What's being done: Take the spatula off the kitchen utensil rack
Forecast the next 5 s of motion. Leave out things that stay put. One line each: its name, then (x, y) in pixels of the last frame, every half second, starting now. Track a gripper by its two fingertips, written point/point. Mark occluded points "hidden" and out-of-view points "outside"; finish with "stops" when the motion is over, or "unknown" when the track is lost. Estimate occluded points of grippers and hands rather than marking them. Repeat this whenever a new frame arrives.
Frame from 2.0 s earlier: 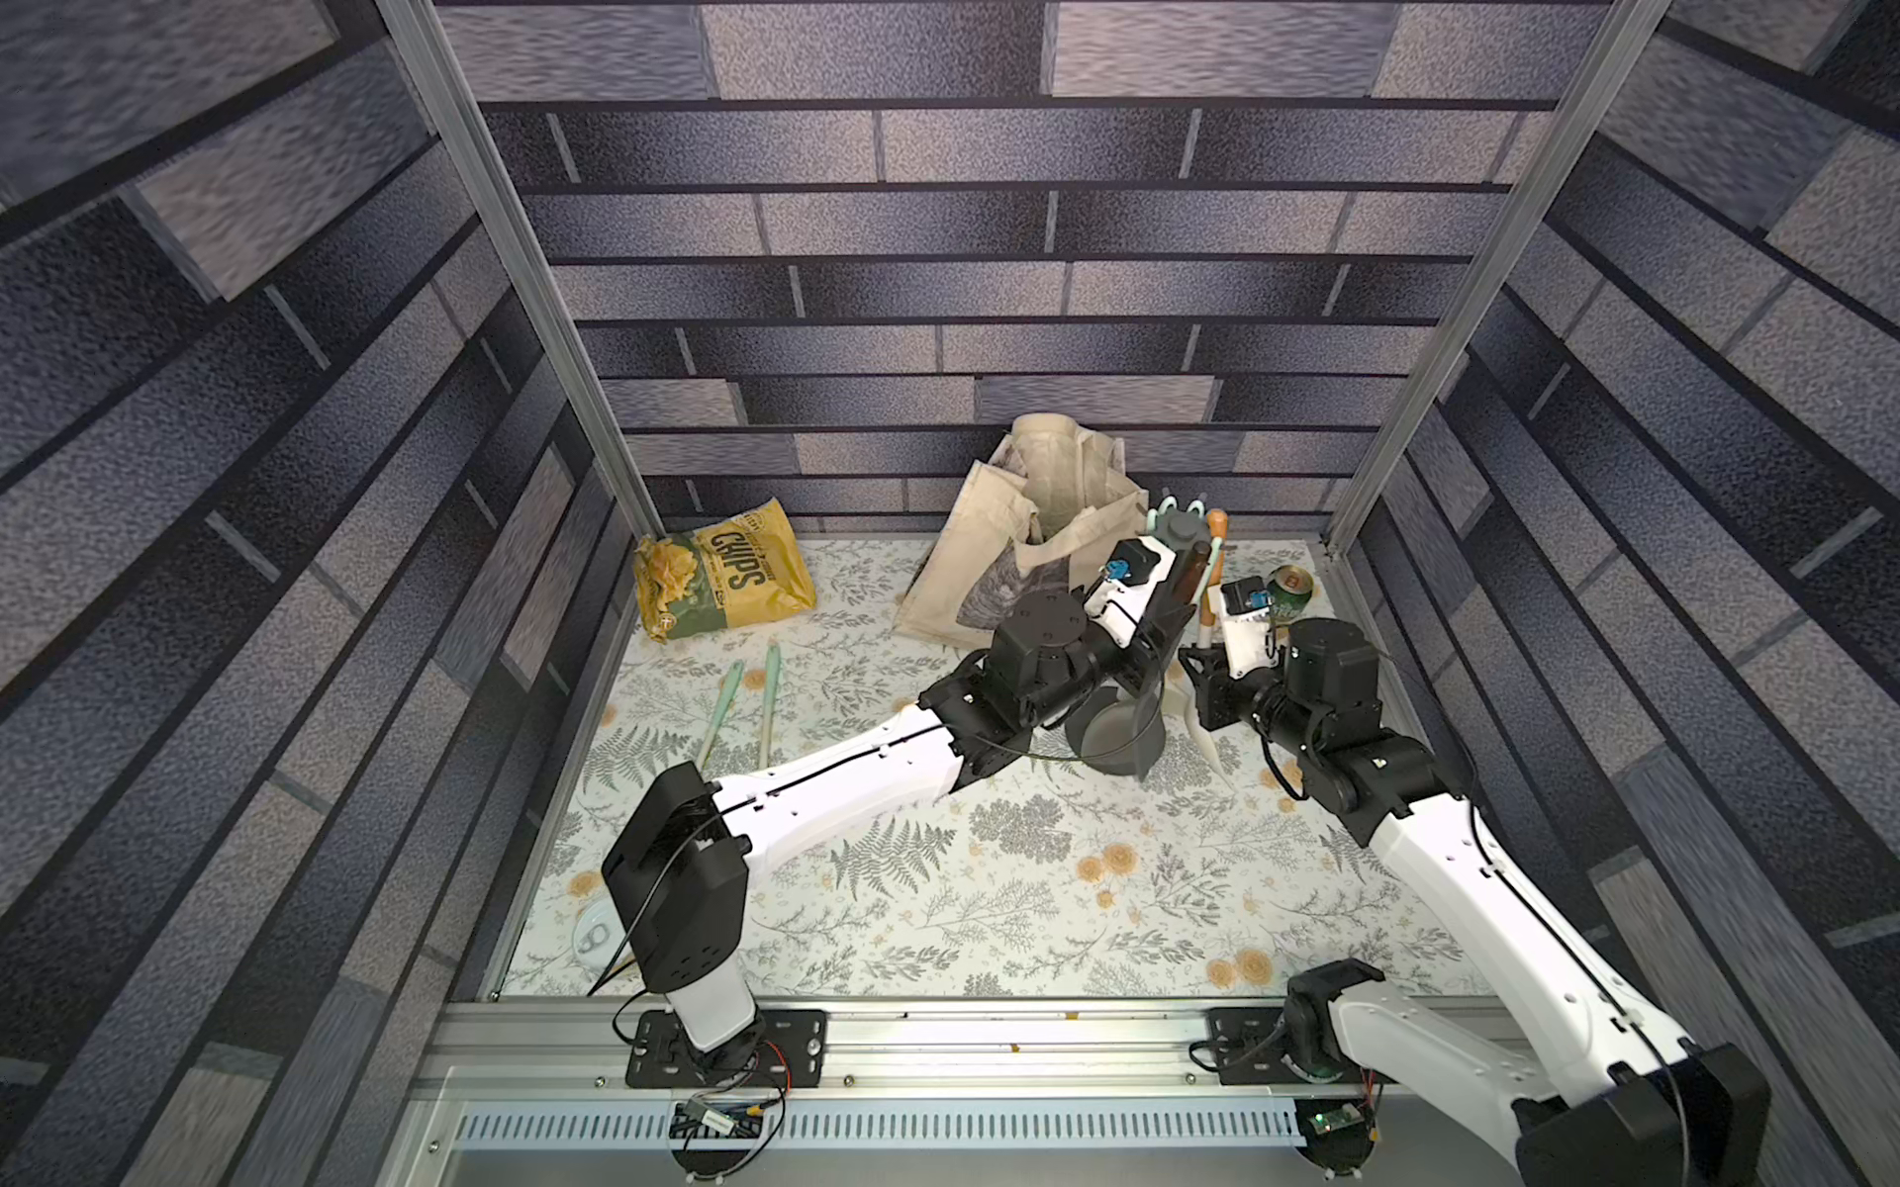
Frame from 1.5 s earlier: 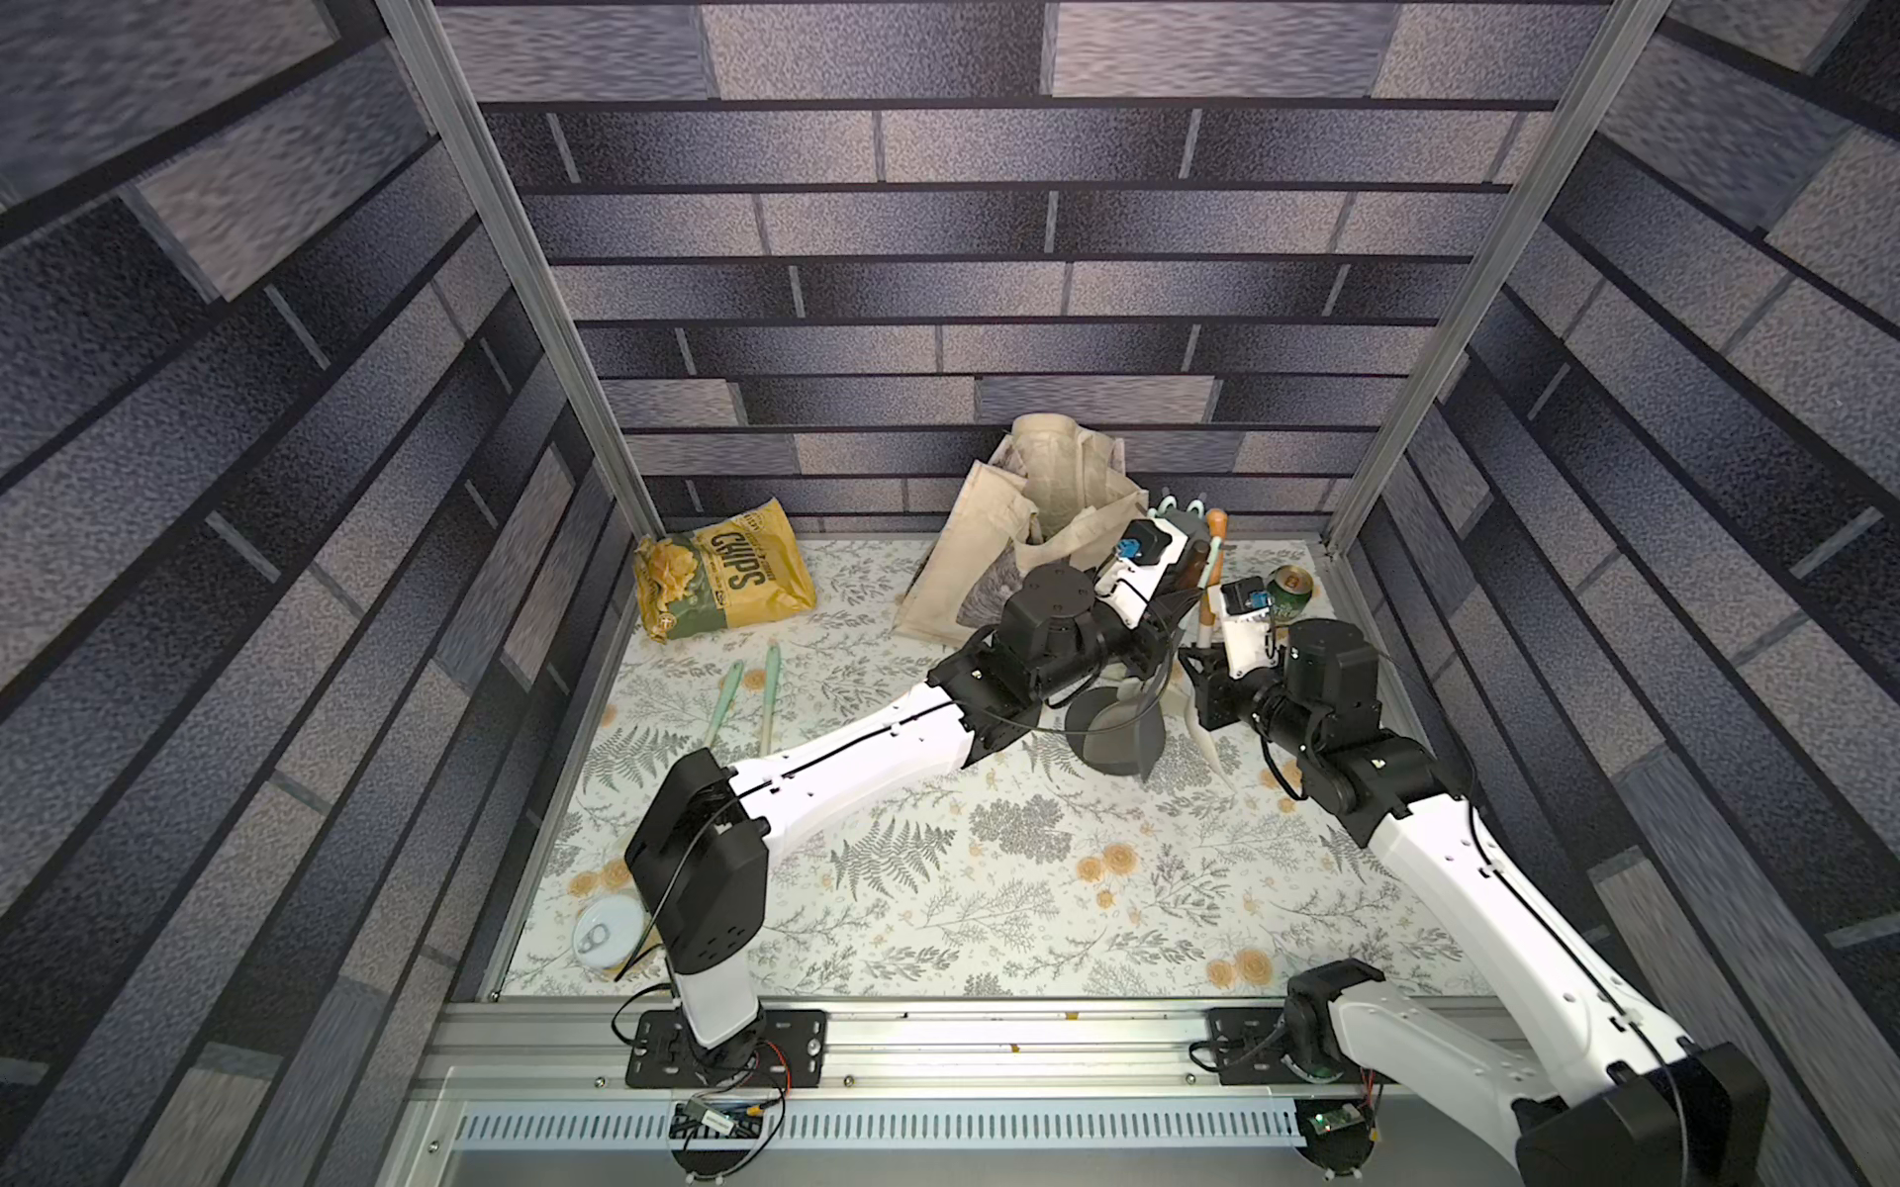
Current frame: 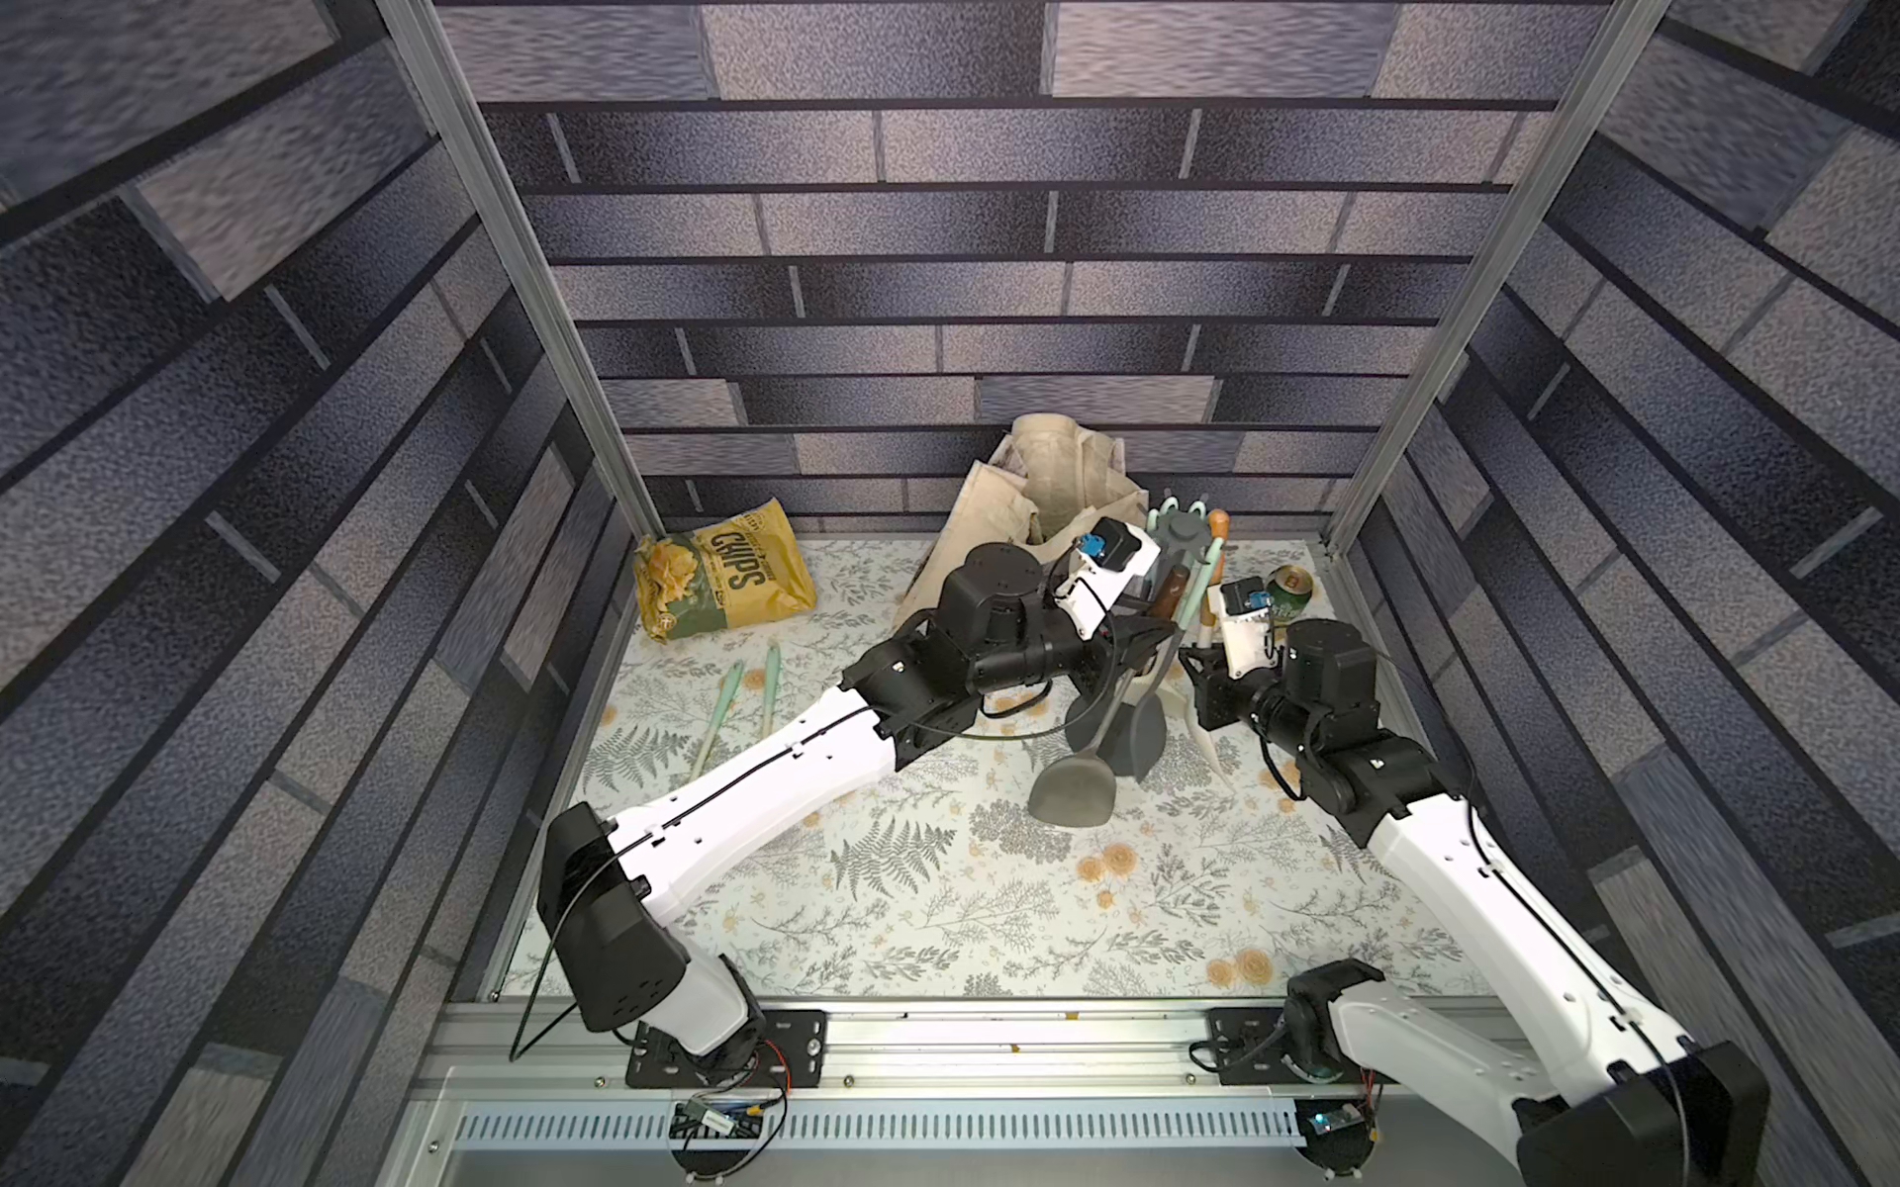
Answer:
steel spatula with dark wooden handle: (1104, 727) (1017, 720) (936, 708) (891, 716) (864, 729) (844, 743) (821, 759) (803, 738) (814, 750) (826, 765) (821, 779)
left gripper: (1161, 617)/(1173, 629) (1056, 592)/(1062, 606) (955, 570)/(956, 585) (894, 576)/(894, 589) (859, 588)/(859, 600) (851, 602)/(851, 613) (852, 622)/(852, 634) (835, 609)/(833, 621) (850, 623)/(847, 635) (863, 638)/(860, 650) (847, 654)/(840, 666)

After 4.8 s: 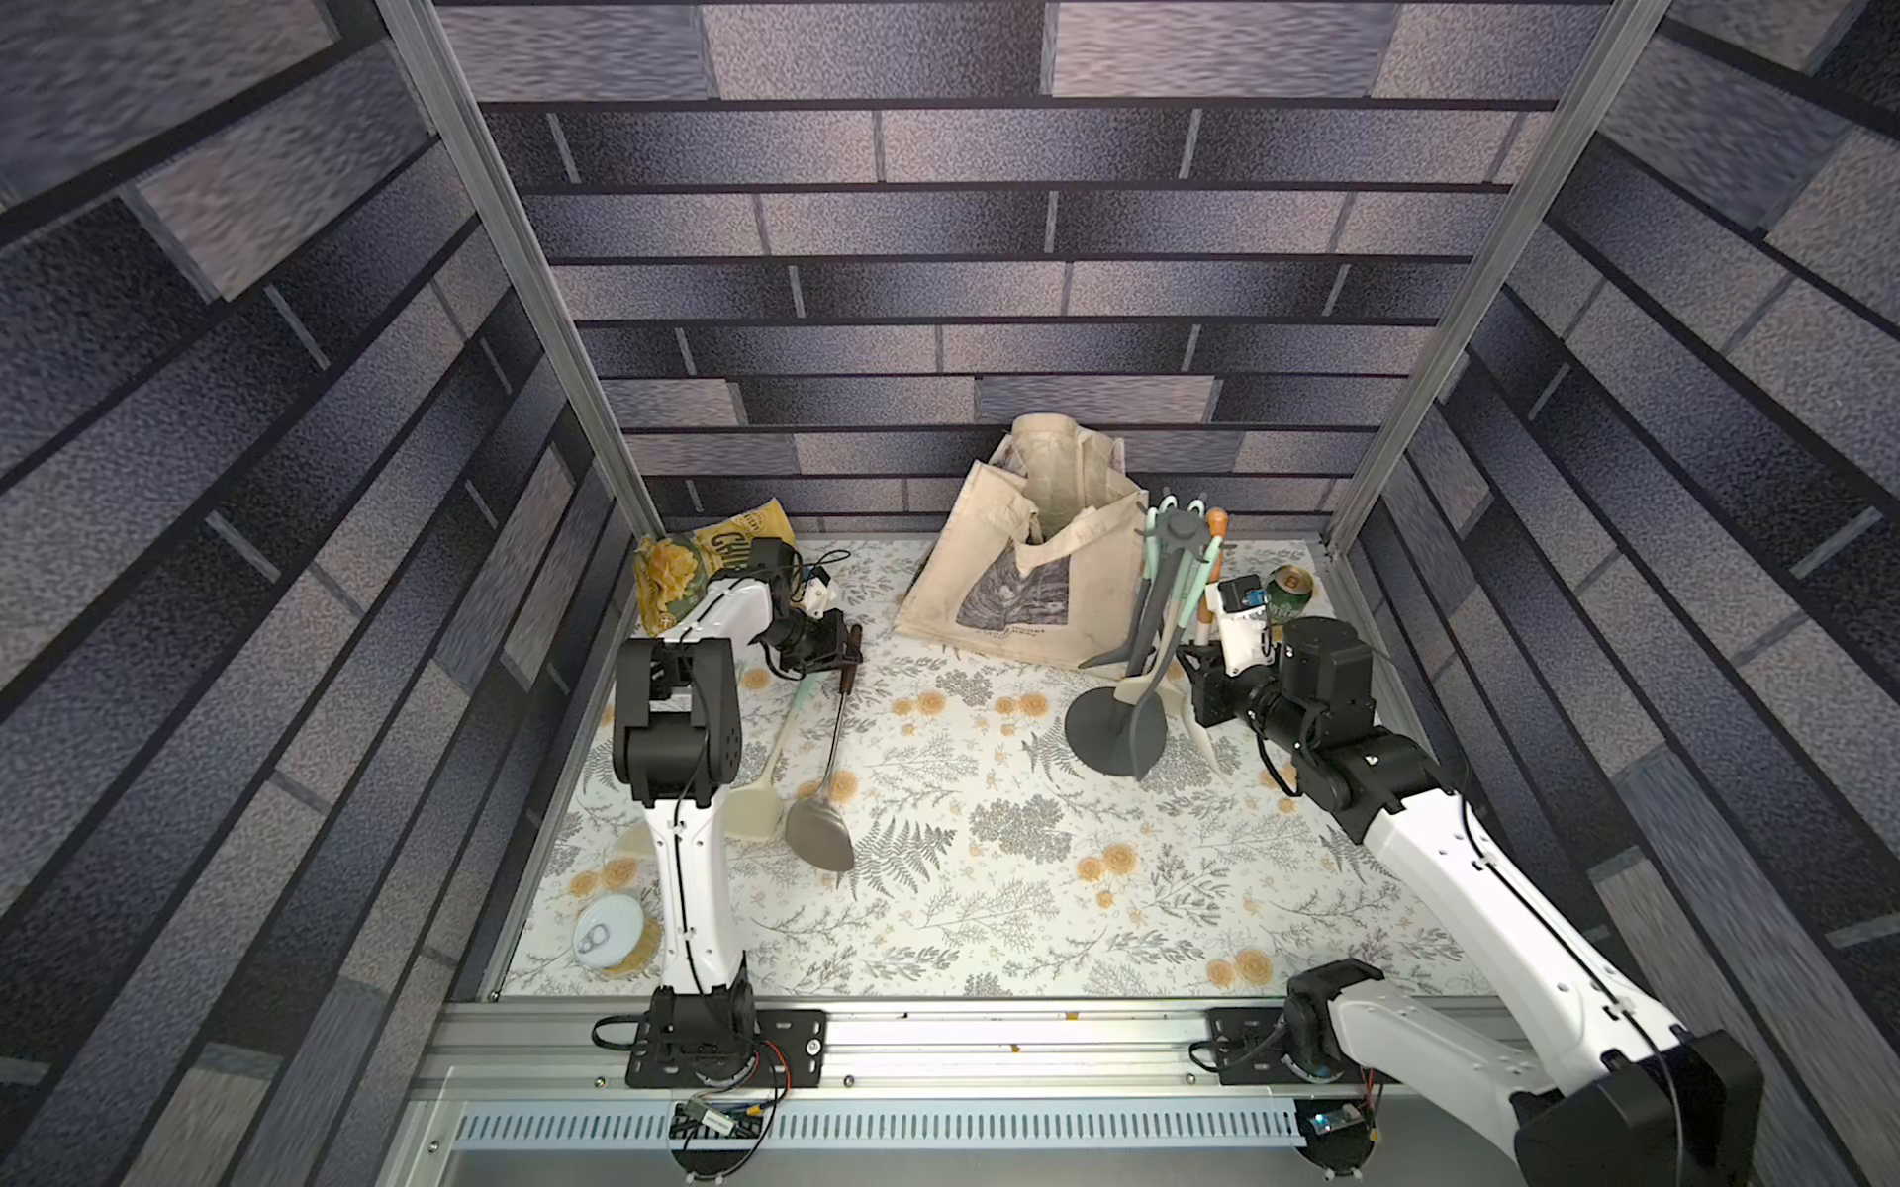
grey spatula with mint handle: (1143, 608) (1143, 608) (1143, 608) (1143, 608) (1143, 608) (1143, 608) (1153, 635) (1167, 675) stops
cream spatula with orange handle: (1205, 653) (1205, 653) (1205, 653) (1205, 653) (1205, 653) (1205, 653) (1214, 655) (1230, 660) (1240, 664) stops
left gripper: (858, 650)/(855, 662) (832, 659)/(820, 671) (825, 662)/(813, 671) (829, 653)/(813, 665) (880, 608)/(870, 634) (986, 580)/(966, 619) (1081, 582)/(1057, 623) (1145, 598)/(1122, 637) (1196, 622)/(1175, 652) (1224, 623)/(1204, 650) (1216, 615)/(1198, 640)
right gripper: (1182, 653)/(1205, 647) (1182, 653)/(1205, 647) (1182, 653)/(1205, 647) (1182, 653)/(1205, 647) (1182, 653)/(1205, 647) (1183, 653)/(1205, 647) (1192, 655)/(1214, 649) (1205, 661)/(1229, 655) stops

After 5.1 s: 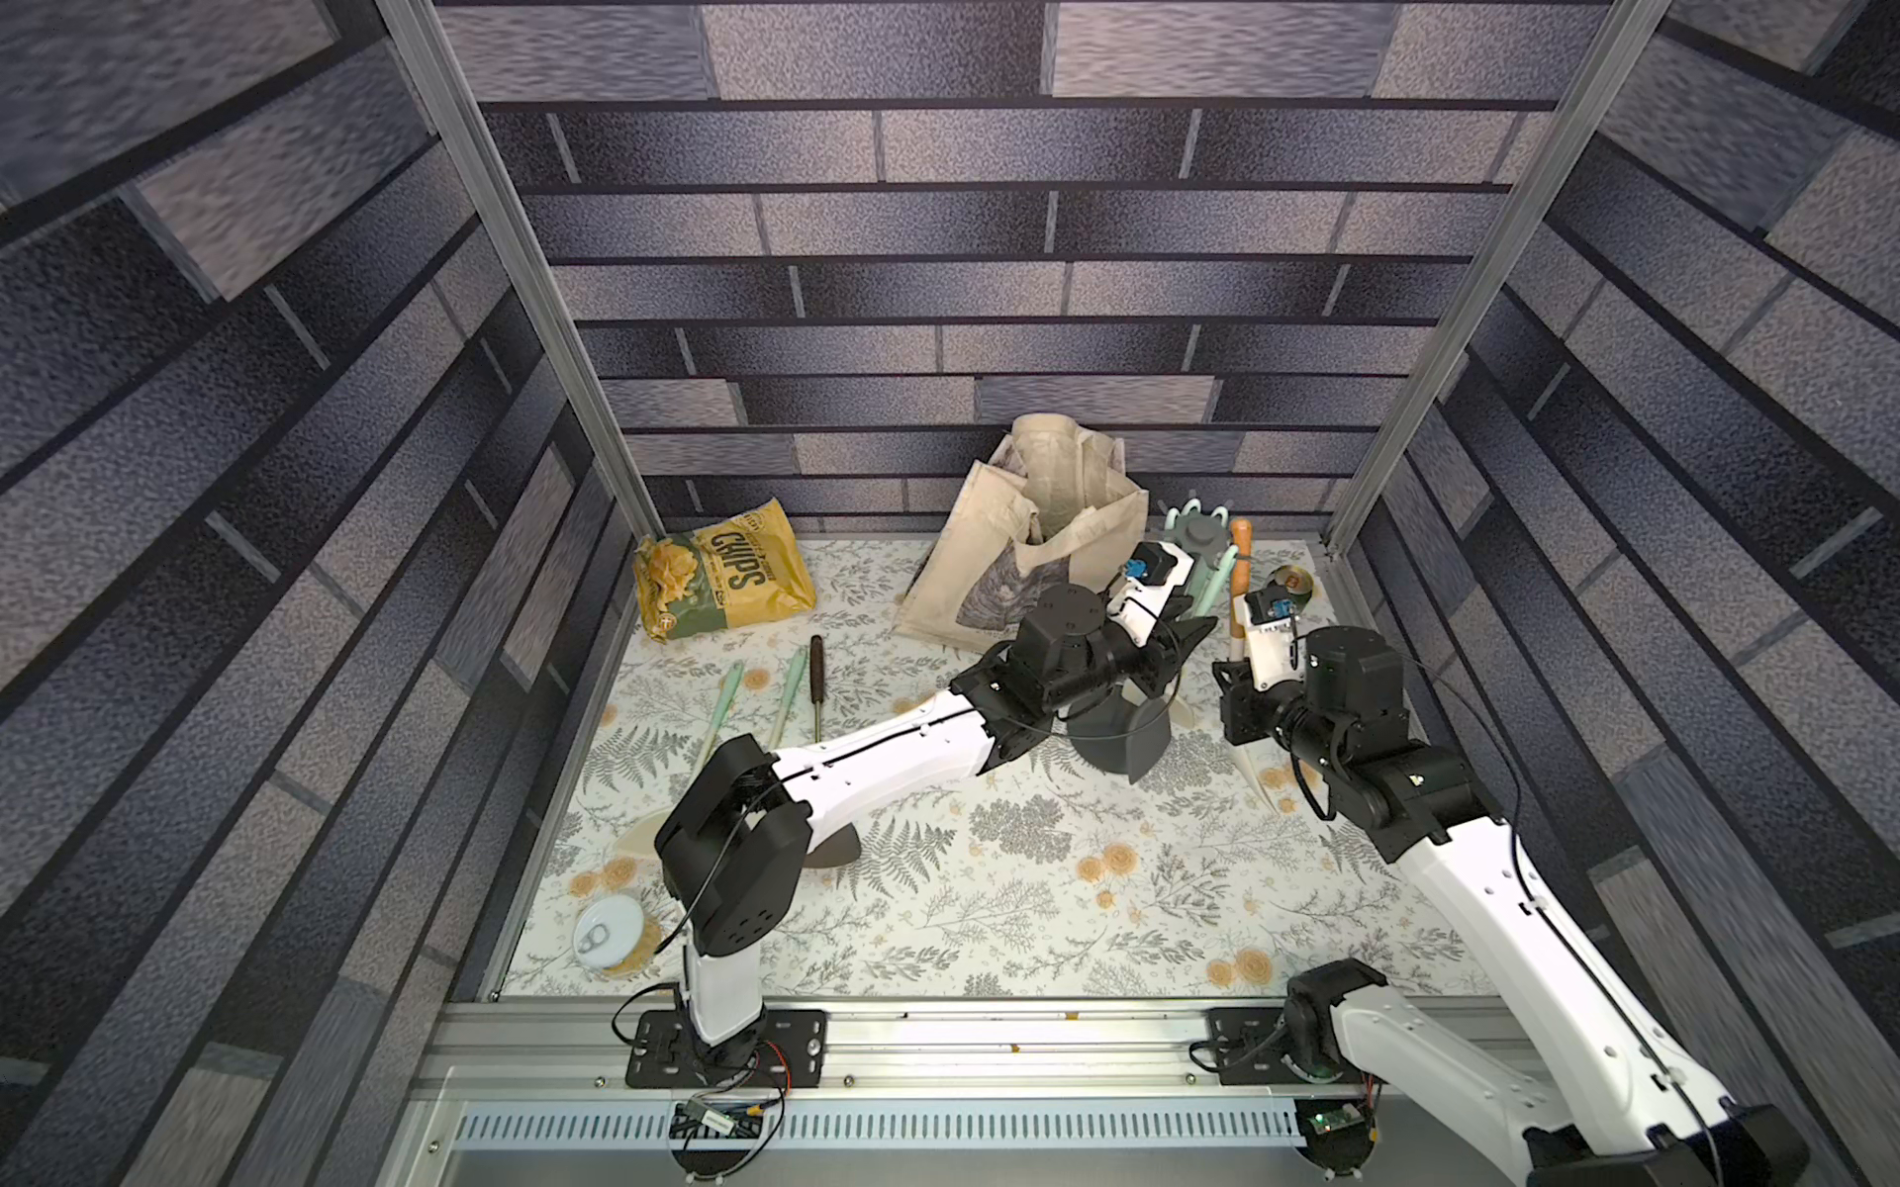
grey spatula with mint handle: (1173, 683) (1167, 688) (1154, 709) (1165, 728) (1149, 725) (1115, 706) (1012, 665) (962, 662) (932, 683) (914, 705) (904, 733)
left gripper: (1214, 614)/(1196, 638) (1205, 614)/(1196, 629) (1198, 628)/(1194, 640) (1214, 644)/(1209, 658) (1202, 638)/(1196, 652) (1171, 617)/(1165, 632) (1063, 567)/(1054, 582) (1003, 564)/(994, 579) (965, 582)/(959, 596) (939, 607)/(933, 618) (923, 633)/(920, 645)

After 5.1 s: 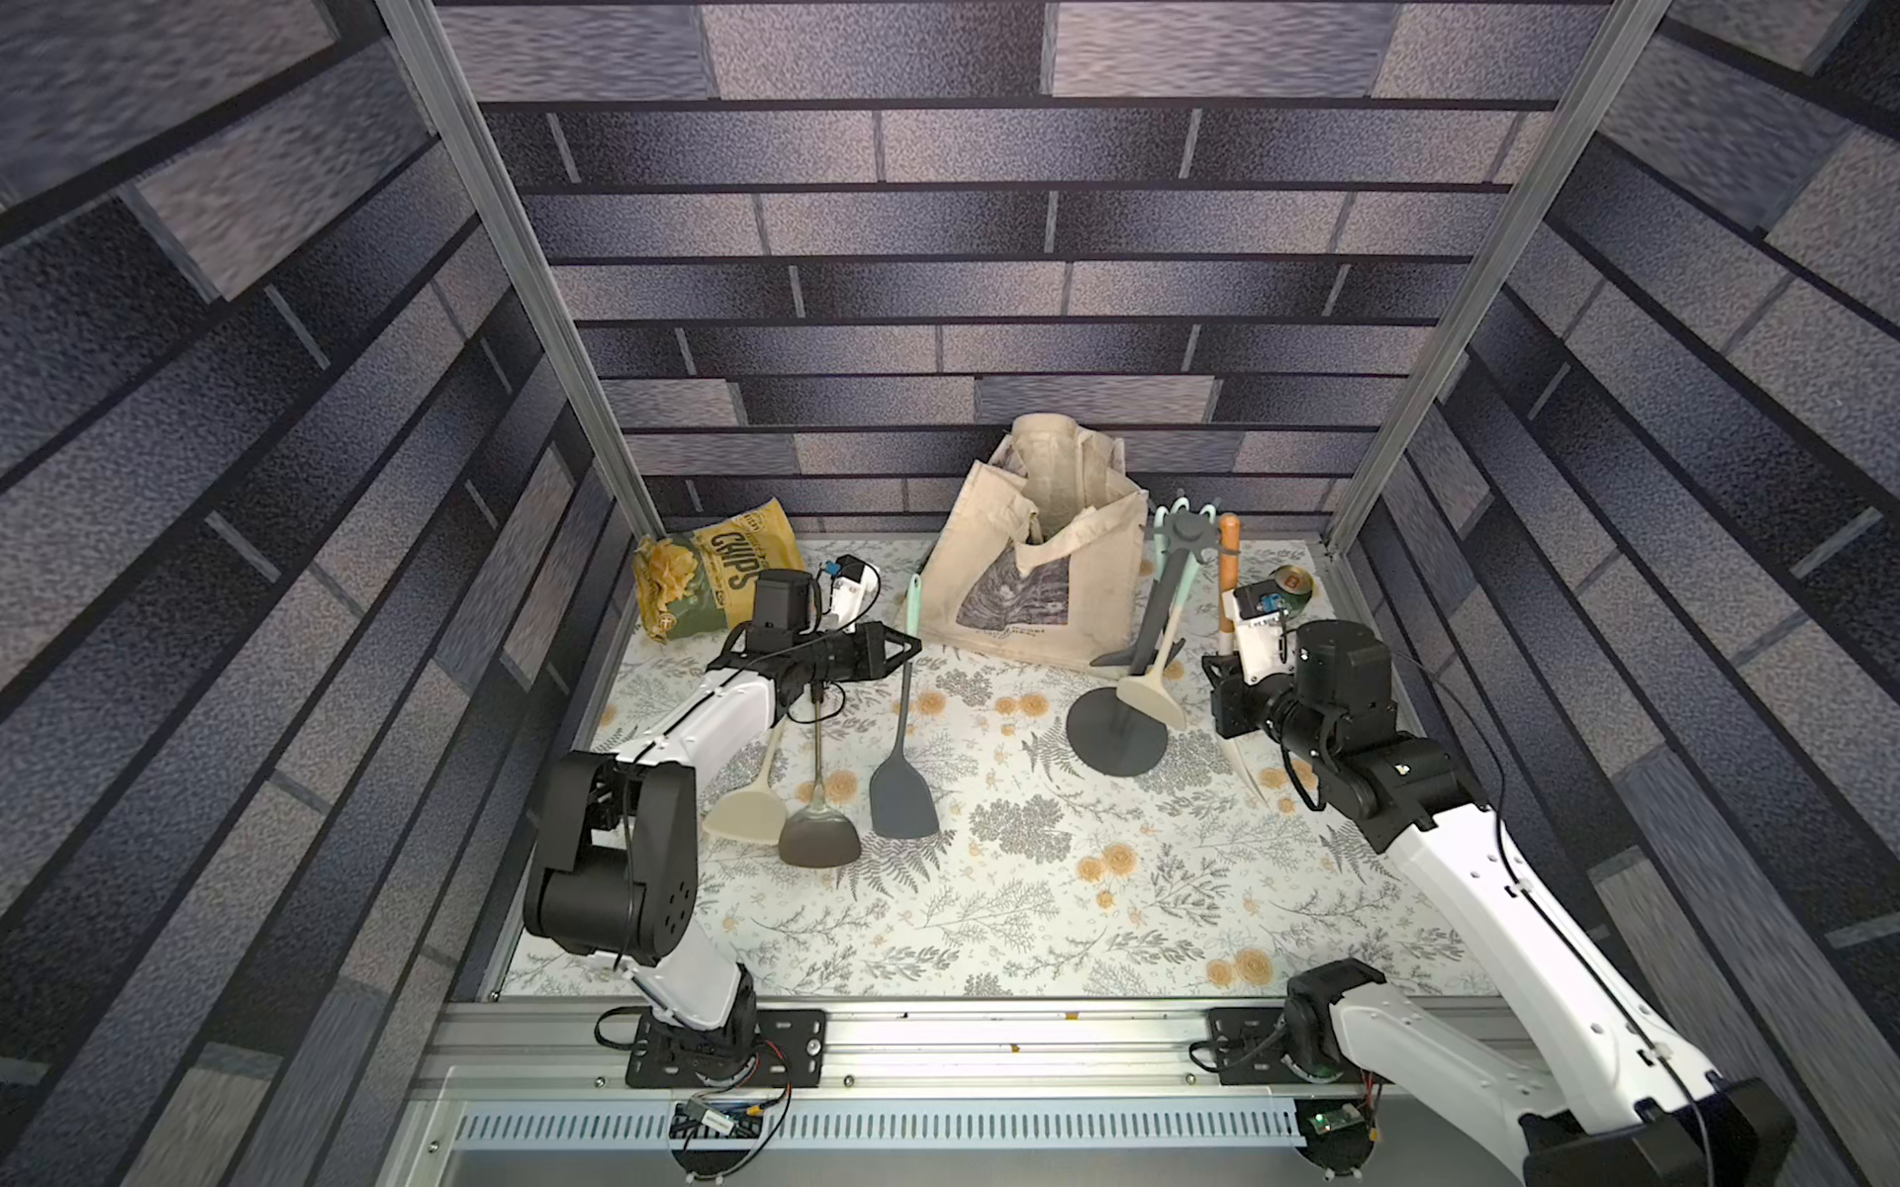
grey spatula with mint handle: (902, 739) (902, 756) (899, 763) (898, 766) (895, 771) stops
cream spatula with orange handle: (1235, 662) (1235, 662) (1238, 665) (1236, 663) (1235, 662) (1235, 662) (1237, 662) (1243, 663) (1265, 665) (1293, 661) (1266, 671)
left gripper: (920, 638)/(917, 650) (913, 663)/(910, 675) (911, 674)/(908, 685) (915, 683)/(910, 694) (916, 687)/(910, 700) (912, 683)/(906, 700) (987, 639)/(972, 667) (1061, 600)/(1037, 636) (1090, 593)/(1064, 629) (1093, 591)/(1079, 630) (1101, 580)/(1133, 632)
right gripper: (1205, 659)/(1229, 653) (1205, 659)/(1229, 653) (1205, 662)/(1229, 656) (1204, 660)/(1227, 654) (1202, 659)/(1226, 653) (1202, 659)/(1226, 653) (1204, 660)/(1228, 654) (1212, 661)/(1235, 655) (1237, 656)/(1258, 651) (1255, 651)/(1279, 648) (1219, 664)/(1246, 661)

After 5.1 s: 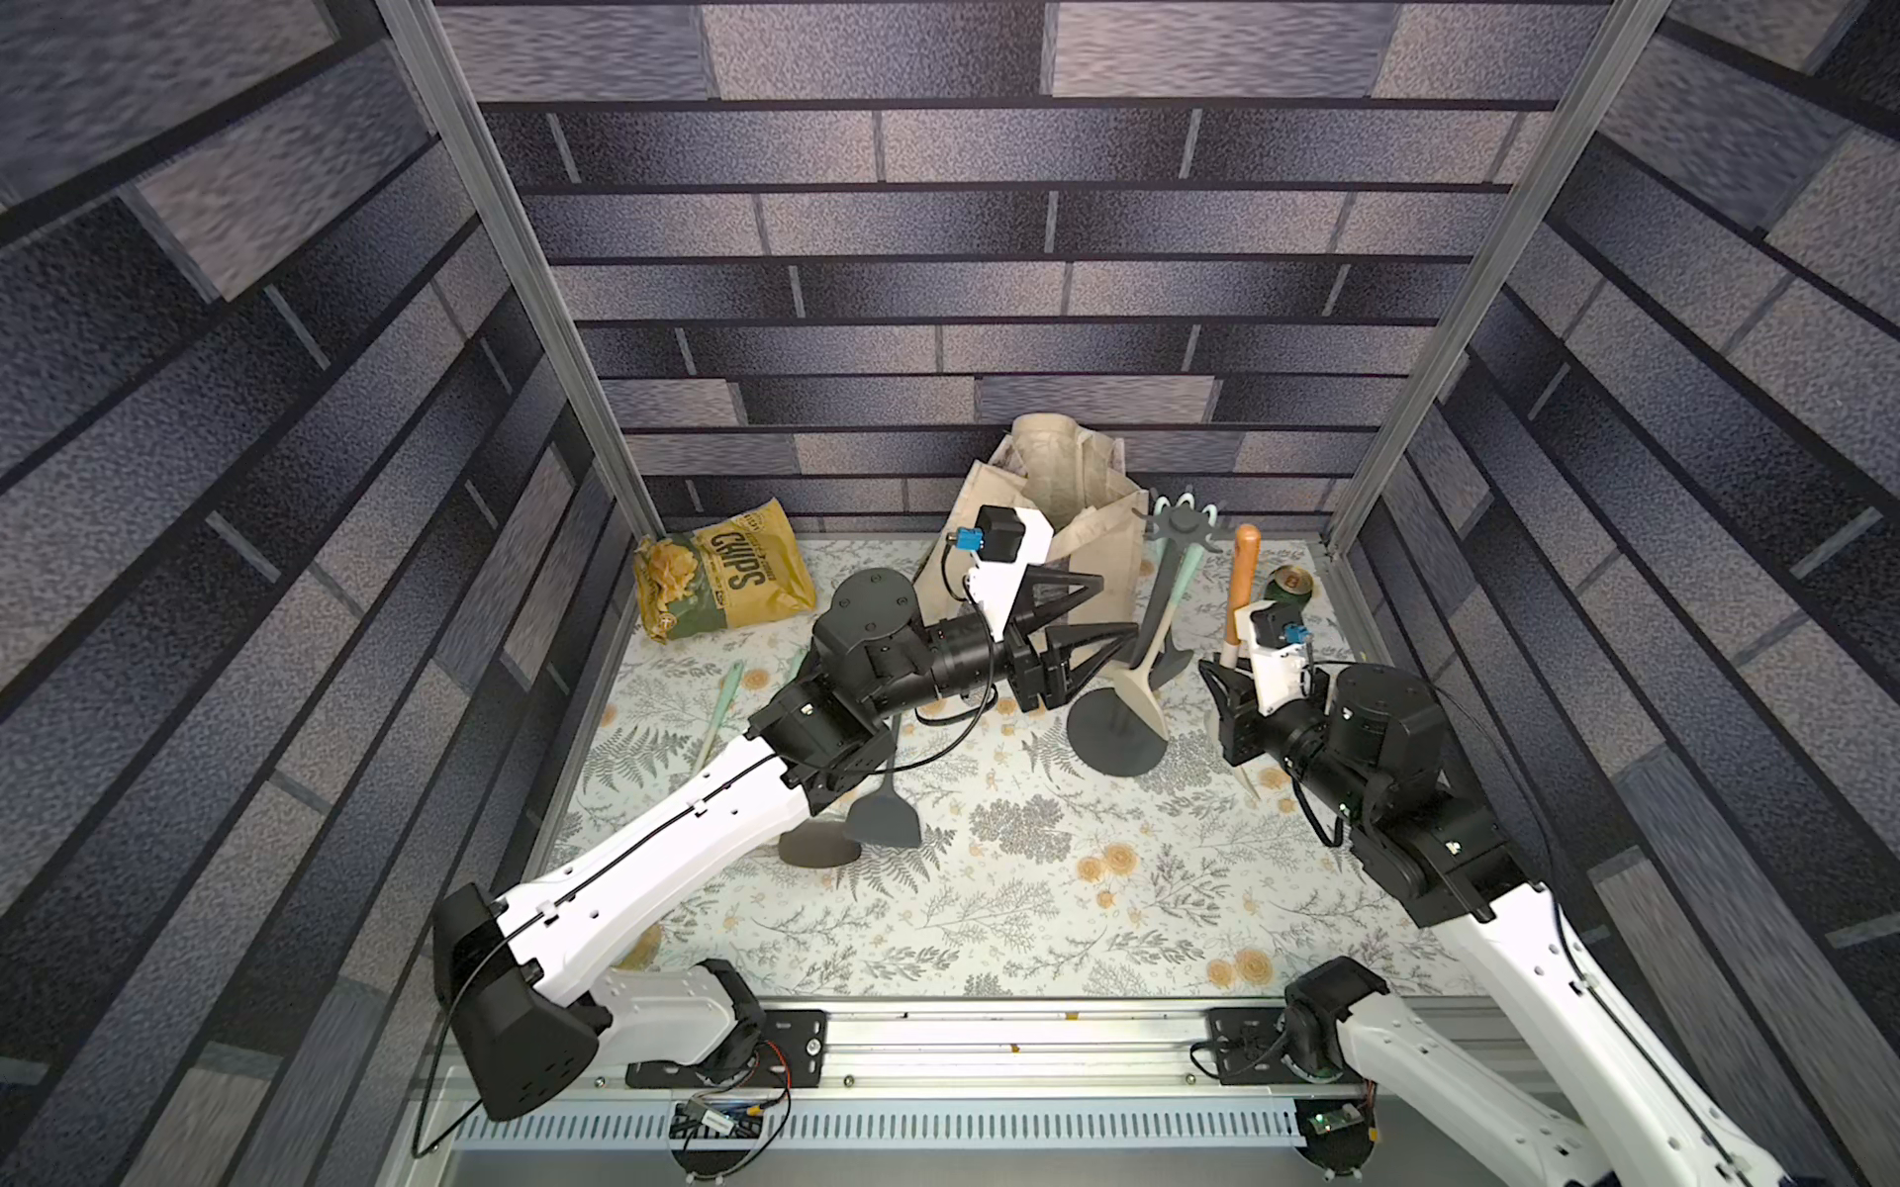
cream spatula with orange handle: (1250, 671) (1183, 668) (1141, 672) (1136, 671) (1133, 673) (1116, 680) (1004, 646) (980, 669) (1002, 705) (1002, 737) (1000, 765)
left gripper: (1104, 579)/(1137, 632) (1127, 561)/(1177, 605) (1126, 551)/(1163, 580) (1123, 554)/(1153, 573) (1122, 563)/(1146, 581) (1075, 588)/(1092, 605) (956, 543)/(972, 557) (940, 543)/(952, 557) (974, 555)/(978, 572) (986, 583)/(981, 599) (994, 617)/(984, 630)
right gripper: (1202, 662)/(1229, 659) (1158, 662)/(1180, 654) (1125, 659)/(1143, 650) (1117, 654)/(1135, 645) (1112, 659)/(1130, 650) (1096, 677)/(1122, 662) (1093, 687)/(1129, 668) (1109, 679)/(1147, 662) (1160, 655)/(1199, 642) (1194, 639)/(1226, 635) (1195, 638)/(1223, 639)

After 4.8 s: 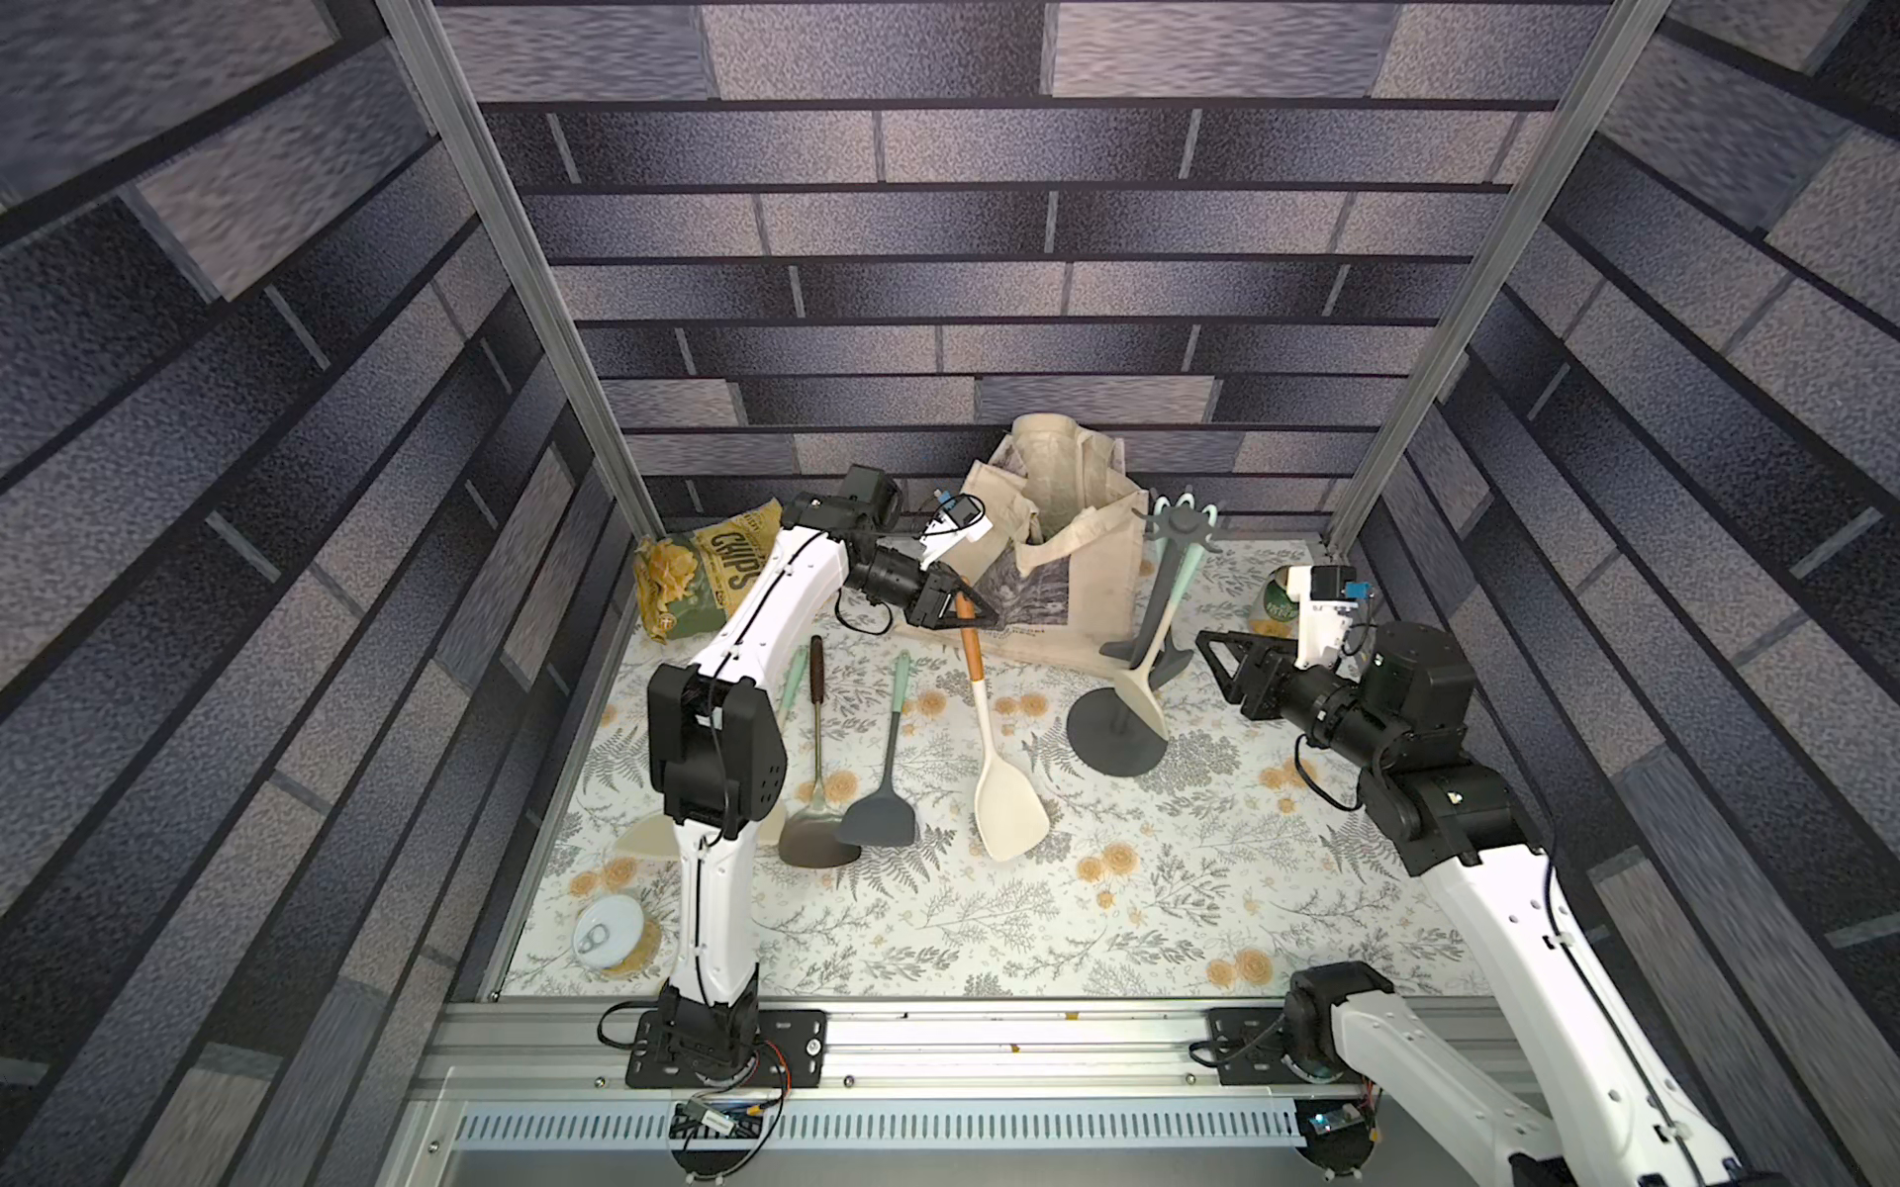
left gripper: (989, 608)/(980, 623) (1001, 626)/(989, 638) (1004, 630)/(993, 643) (987, 640)/(977, 655) (978, 649)/(963, 668) (988, 644)/(976, 670) (986, 644)/(977, 673) (1059, 610)/(1041, 645) (1127, 581)/(1101, 620) (1155, 576)/(1128, 615) (1179, 566)/(1152, 605)
right gripper: (1199, 635)/(1226, 638) (1191, 641)/(1220, 641) (1190, 644)/(1220, 641) (1187, 644)/(1217, 644) (1184, 647)/(1214, 644) (1182, 650)/(1211, 647) (1182, 653)/(1211, 647) (1175, 645)/(1205, 637) (1172, 636)/(1202, 628) (1182, 626)/(1211, 620) (1182, 611)/(1208, 602)

